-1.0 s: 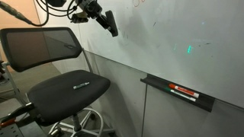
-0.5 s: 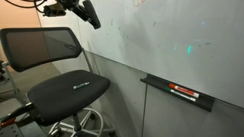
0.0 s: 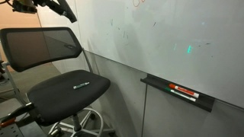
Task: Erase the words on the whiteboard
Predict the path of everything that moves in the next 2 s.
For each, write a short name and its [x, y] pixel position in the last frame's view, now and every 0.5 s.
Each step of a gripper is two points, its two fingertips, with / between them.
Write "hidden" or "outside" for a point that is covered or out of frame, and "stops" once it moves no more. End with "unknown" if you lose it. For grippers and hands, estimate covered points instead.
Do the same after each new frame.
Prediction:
black whiteboard eraser: [67, 10] [66, 30] [65, 50] [63, 62] [61, 69]
gripper: [71, 18]/[73, 18] [57, 39]/[56, 40] [62, 57]/[60, 59] [75, 65]/[72, 68] [69, 71]/[64, 75]

